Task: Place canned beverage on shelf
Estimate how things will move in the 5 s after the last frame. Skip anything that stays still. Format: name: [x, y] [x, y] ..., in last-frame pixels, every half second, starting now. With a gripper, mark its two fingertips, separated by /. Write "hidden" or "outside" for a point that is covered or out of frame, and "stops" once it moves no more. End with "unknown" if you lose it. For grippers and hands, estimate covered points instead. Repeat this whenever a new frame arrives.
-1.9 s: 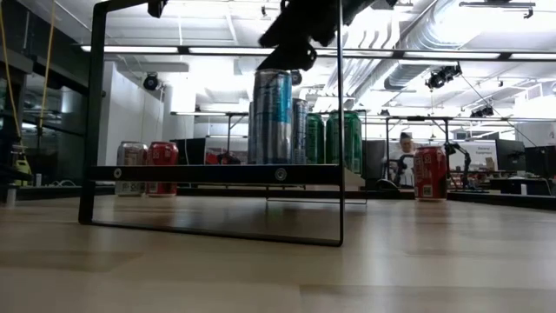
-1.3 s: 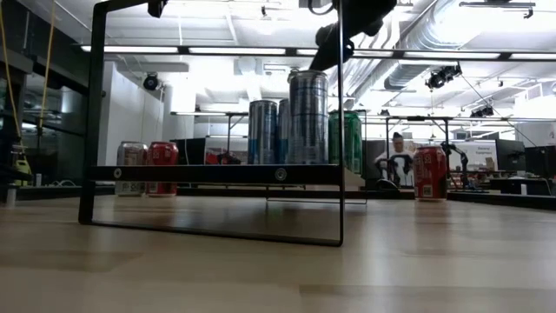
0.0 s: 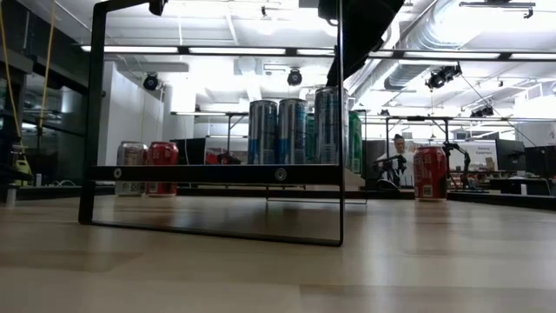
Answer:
robot's left gripper: outside outside outside outside outside outside outside [205, 28]/[214, 14] [225, 110]/[225, 110] [240, 121]/[240, 121] [246, 117]/[246, 117]
robot's right gripper: [329, 80]/[327, 89] [330, 84]/[330, 90] [337, 77]/[337, 77] [338, 115]/[338, 115] [324, 117]/[324, 117] [324, 120]/[324, 120] [358, 52]/[358, 52] [378, 13]/[378, 13] [372, 32]/[372, 32] stops

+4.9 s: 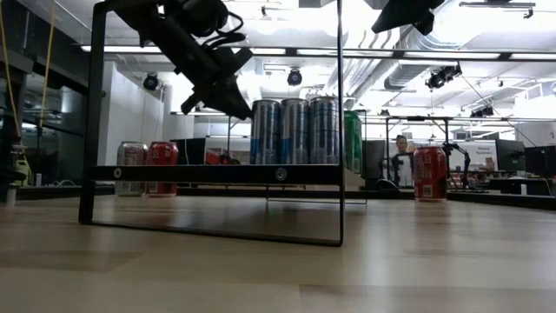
robot's left gripper: [246, 117]/[246, 117] [240, 102]/[240, 102] outside outside outside outside outside outside [211, 5]/outside [168, 101]/[189, 100] [161, 137]/[178, 140]
robot's right gripper: [372, 31]/[372, 31] [370, 28]/[370, 28] outside outside outside [352, 4]/[352, 4] [352, 4]/[352, 4] [352, 4]/[352, 4] [352, 4]/[352, 4] [352, 4]/[352, 4] [350, 10]/[350, 10]

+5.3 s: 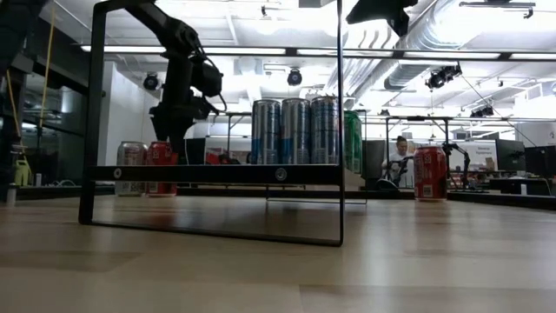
red soda can: [162, 169] [164, 165] [178, 132] [206, 52] [210, 50] [205, 50] [224, 97] [237, 120] [234, 127] [237, 129] [245, 132]
robot's left gripper: [160, 145]/[170, 148] [155, 153]/[163, 157] [172, 127]/[178, 128] [193, 28]/[191, 21] [214, 15]/[198, 16] [213, 27]/[196, 27] [211, 89]/[212, 83] [223, 104]/[233, 101] [223, 117]/[235, 114] [232, 118]/[243, 114] [239, 118]/[254, 113]

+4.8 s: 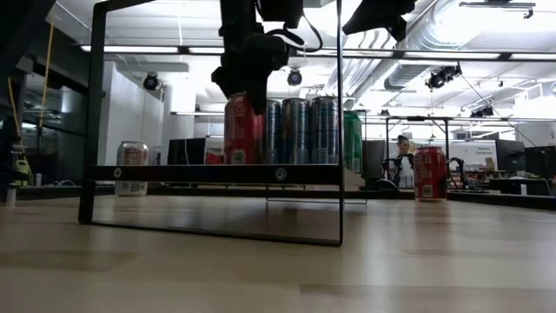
red soda can: [245, 132] [245, 132] [245, 132] [245, 132] [247, 132] [251, 133] [255, 133] [260, 133] stops
robot's left gripper: [239, 118]/[252, 113] [245, 106]/[261, 95] [259, 35]/[269, 15] [214, 35]/[218, 2] [192, 101]/[192, 100] [211, 140]/[211, 140] [231, 136]/[231, 136] [245, 133]/[245, 133] [233, 66]/[233, 66] outside outside
robot's right gripper: [344, 33]/[344, 33] [344, 33]/[344, 33] [344, 33]/[344, 33] [344, 34]/[344, 34] [344, 34]/[344, 34] [344, 34]/[344, 34] [347, 38]/[347, 38] [348, 39]/[348, 39] [351, 37]/[351, 37] [336, 11]/[336, 11] [336, 12]/[336, 12]

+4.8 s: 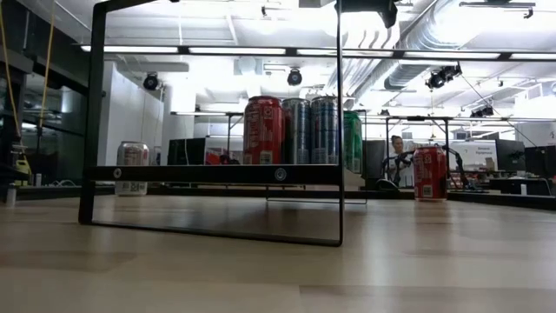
red soda can: [430, 174] [430, 174] [430, 174] [430, 174] [428, 173] [416, 126] [395, 59] [375, 64] [334, 108] [316, 123] [315, 124]
robot's right gripper: [336, 11]/[336, 11] [353, 53]/[359, 58] [391, 120]/[422, 121] [409, 149]/[442, 145] [410, 169]/[442, 164] [402, 139]/[422, 139] outside/[417, 27] [371, 49]/[371, 74] [327, 96]/[337, 103] [305, 110]/[319, 116] [303, 110]/[321, 116]

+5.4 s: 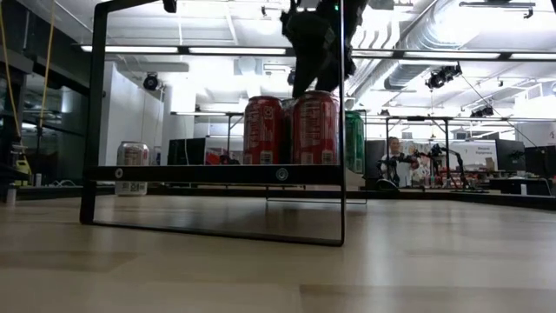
robot's left gripper: outside outside [214, 8]/[214, 8] [203, 70]/[203, 70] [202, 75]/[202, 75] [202, 76]/[202, 76] [208, 3]/[208, 3] outside outside outside outside
robot's right gripper: [297, 100]/[314, 108] [339, 65]/[337, 70] [361, 108]/[361, 108] [334, 138]/[334, 138] [324, 133]/[324, 133] [320, 132]/[320, 132] [346, 73]/[346, 73] outside outside outside outside/[537, 9]

